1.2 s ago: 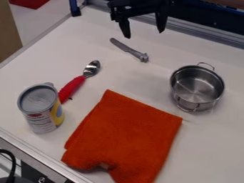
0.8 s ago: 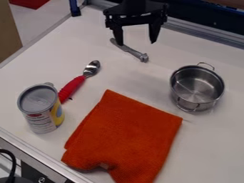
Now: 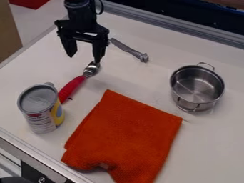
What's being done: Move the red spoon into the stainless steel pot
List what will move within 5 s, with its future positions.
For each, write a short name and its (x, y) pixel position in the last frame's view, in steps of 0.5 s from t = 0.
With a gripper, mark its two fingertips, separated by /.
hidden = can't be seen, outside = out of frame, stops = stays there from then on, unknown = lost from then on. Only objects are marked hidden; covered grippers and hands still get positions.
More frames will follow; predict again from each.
red-handled spoon: (78, 82) (78, 82) (78, 82) (79, 82) (82, 78) (89, 72) (116, 64) (153, 74) (180, 83) (199, 88) (200, 86)
black robot gripper: (71, 57)/(97, 63) (64, 67)/(89, 74) (60, 78)/(84, 87) (70, 84)/(88, 92) (76, 79)/(90, 85) (86, 72)/(96, 75) (111, 65)/(125, 67) (148, 74)/(163, 78) (174, 83)/(189, 87) (192, 89)/(208, 93) (192, 87)/(207, 91)

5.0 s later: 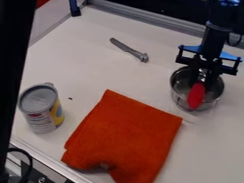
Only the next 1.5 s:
red-handled spoon: (200, 86) (196, 97) stops
black robot gripper: (192, 87)/(207, 91) (184, 91)/(208, 96) (177, 78)/(210, 83) (154, 57)/(187, 58)

